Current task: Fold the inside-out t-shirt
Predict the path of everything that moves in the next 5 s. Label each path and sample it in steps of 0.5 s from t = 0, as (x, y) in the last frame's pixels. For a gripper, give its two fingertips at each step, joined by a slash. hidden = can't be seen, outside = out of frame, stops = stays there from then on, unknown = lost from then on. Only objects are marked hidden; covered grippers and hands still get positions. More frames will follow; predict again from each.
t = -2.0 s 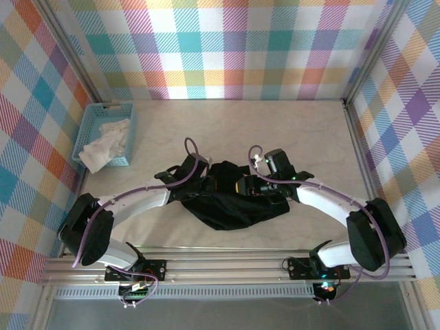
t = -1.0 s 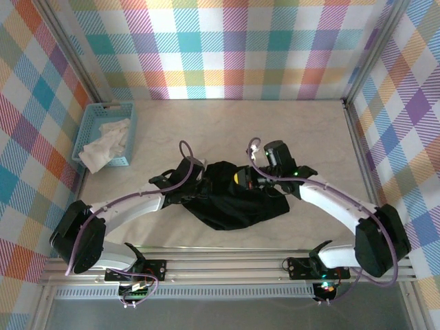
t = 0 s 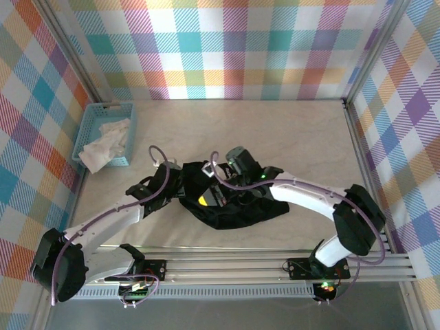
black floral t-shirt: (230, 196) (228, 196) (227, 197) (229, 183) (228, 174) (225, 174) stops
robot's left gripper: (177, 182)/(177, 182) (156, 184)/(173, 180) (188, 165)/(208, 163) (203, 166)/(204, 166) (184, 141)/(185, 141) (180, 174)/(200, 171) (204, 168)/(213, 167) (197, 181)/(197, 181) (184, 174)/(199, 172) (193, 169)/(213, 170) (196, 152)/(217, 155)
robot's right gripper: (201, 201)/(201, 201) (209, 199)/(212, 194) (238, 176)/(253, 173) (246, 173)/(246, 173) (260, 142)/(263, 140) (239, 172)/(251, 169) (227, 151)/(241, 148) (232, 138)/(232, 138) (237, 167)/(237, 167) (237, 162)/(237, 162) (236, 153)/(236, 153)

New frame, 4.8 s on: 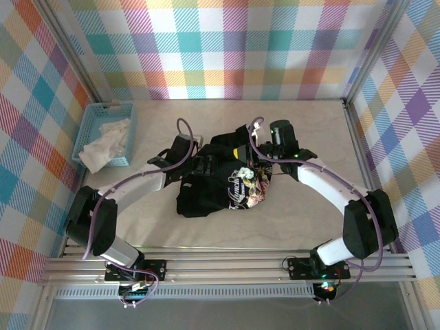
robot's left gripper: (191, 160)/(213, 163) (210, 149)/(216, 150) (220, 147)/(220, 147) (221, 155)/(221, 155) (216, 153)/(217, 153) (190, 143)/(198, 144) (189, 162)/(199, 165) (214, 173)/(219, 175) (213, 169)/(221, 171) (214, 166)/(221, 167) (219, 165)/(219, 165)
robot's right gripper: (235, 152)/(235, 152) (238, 155)/(238, 155) (251, 144)/(254, 142) (233, 172)/(241, 158) (235, 161)/(235, 161) (226, 164)/(226, 164) (225, 159)/(225, 159) (226, 158)/(226, 158) (227, 159)/(227, 159) (227, 159)/(227, 159) (231, 157)/(231, 157)

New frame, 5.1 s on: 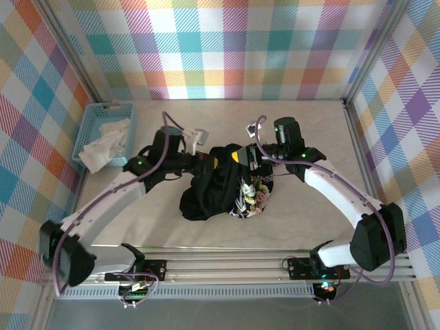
robot's left gripper: (216, 161)/(216, 161) (215, 161)/(216, 161) (216, 160)/(216, 160) (216, 160)/(216, 160) (212, 156)/(214, 156) (198, 163)/(208, 164) (188, 160)/(201, 161) (197, 153)/(211, 156) (222, 160)/(222, 160) (219, 158)/(220, 158) (213, 156)/(214, 156)
robot's right gripper: (234, 155)/(234, 155) (240, 149)/(248, 145) (223, 175)/(228, 165) (219, 165)/(220, 163) (220, 161)/(220, 161) (218, 138)/(218, 138) (227, 125)/(227, 125) (225, 134)/(225, 134) (238, 135)/(240, 134) (250, 161)/(256, 157) (241, 161)/(241, 161)

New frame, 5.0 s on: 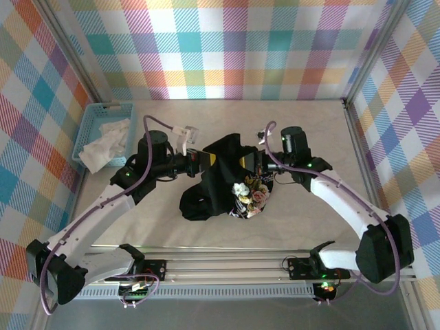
robot's left gripper: (214, 156)/(214, 156) (186, 165)/(201, 166) (188, 156)/(206, 161) (205, 151)/(211, 153) (203, 139)/(203, 139) (201, 139)/(201, 139) (201, 138)/(201, 138) (200, 140)/(200, 140) (194, 140)/(194, 140) (189, 147)/(190, 147) (181, 154)/(194, 154)
robot's right gripper: (241, 161)/(241, 161) (231, 148)/(231, 148) (230, 153)/(230, 153) (231, 156)/(231, 156) (240, 139)/(245, 137) (227, 176)/(231, 168) (210, 192)/(215, 185) (208, 178)/(217, 173) (220, 160)/(220, 160) (220, 166)/(220, 166) (222, 169)/(222, 169)

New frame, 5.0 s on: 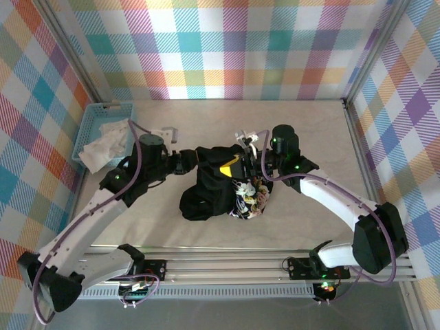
robot's left gripper: (181, 155)/(194, 154) (208, 162)/(218, 162) (217, 159)/(217, 159) (218, 159)/(218, 159) (217, 157)/(217, 157) (217, 158)/(217, 158) (200, 157)/(208, 157) (189, 165)/(204, 167) (193, 181)/(207, 186) (204, 170)/(214, 182) (212, 172)/(213, 173)
robot's right gripper: (222, 169)/(222, 169) (223, 171)/(223, 171) (224, 173)/(224, 173) (238, 160)/(246, 155) (219, 183)/(224, 174) (216, 168)/(216, 168) (227, 165)/(227, 165) (232, 163)/(232, 163) (241, 156)/(241, 156) (241, 151)/(241, 151) (241, 150)/(241, 150)

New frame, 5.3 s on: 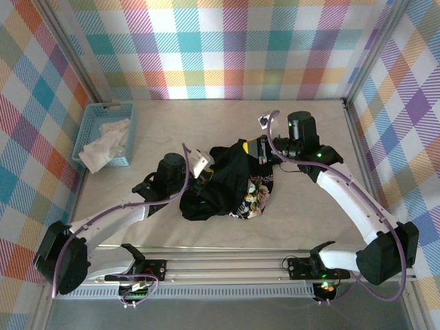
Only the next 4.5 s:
black floral t-shirt: (230, 181) (225, 179) (218, 168) (211, 157) (203, 146) (205, 154) (207, 162) (207, 164) stops
robot's left gripper: (211, 170)/(211, 170) (176, 140)/(176, 140) (165, 140)/(165, 140) (167, 140)/(167, 140) (127, 99)/(127, 99) (140, 128)/(140, 128) (150, 153)/(150, 153) (150, 153)/(150, 153) (132, 134)/(132, 134) (128, 150)/(128, 149)
robot's right gripper: (245, 145)/(245, 145) (224, 181)/(225, 176) (239, 156)/(251, 153) (243, 148)/(254, 144) (290, 105)/(290, 105) (287, 164)/(295, 165) (258, 161)/(272, 161) (259, 150)/(262, 151) (278, 141)/(278, 141) (268, 189)/(269, 189)

